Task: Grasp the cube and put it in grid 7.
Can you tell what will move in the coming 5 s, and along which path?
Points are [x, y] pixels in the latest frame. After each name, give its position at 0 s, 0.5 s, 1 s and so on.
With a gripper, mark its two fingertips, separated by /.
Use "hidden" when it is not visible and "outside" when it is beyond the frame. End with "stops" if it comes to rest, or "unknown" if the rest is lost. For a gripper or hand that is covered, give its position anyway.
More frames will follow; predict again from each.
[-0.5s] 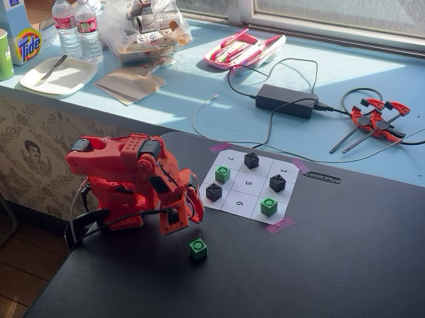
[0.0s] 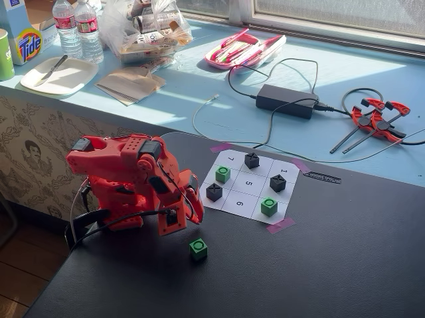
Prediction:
green cube with circle mark: [199, 249] [199, 249] [199, 249] [199, 249] [199, 249] [199, 249] [199, 249] [198, 246] [215, 210] [242, 139] [239, 141]
red robot gripper: [199, 224]/[201, 222] [200, 224]/[202, 222] [201, 223]/[204, 221] [197, 231]/[205, 226] [192, 240]/[206, 232] [186, 250]/[208, 238] [187, 252]/[206, 241] [190, 248]/[203, 241] [208, 212]/[219, 205] [239, 142]/[244, 133] [239, 143]/[241, 136]

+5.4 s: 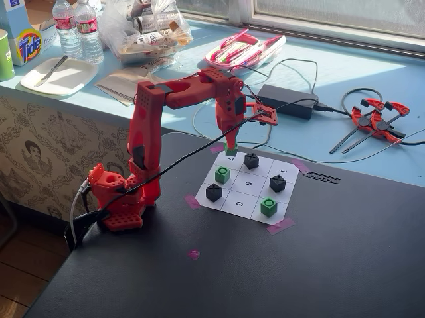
green cube with circle mark: [231, 148] [230, 153] [228, 155] stops
red robot gripper: [231, 150]/[234, 143] [230, 154]/[233, 146] [238, 146]/[240, 141] [254, 131]/[256, 128] [230, 147]/[231, 142] [209, 199]/[212, 195] [216, 213]/[219, 210] [223, 221]/[225, 217] [220, 220]/[222, 217] stops

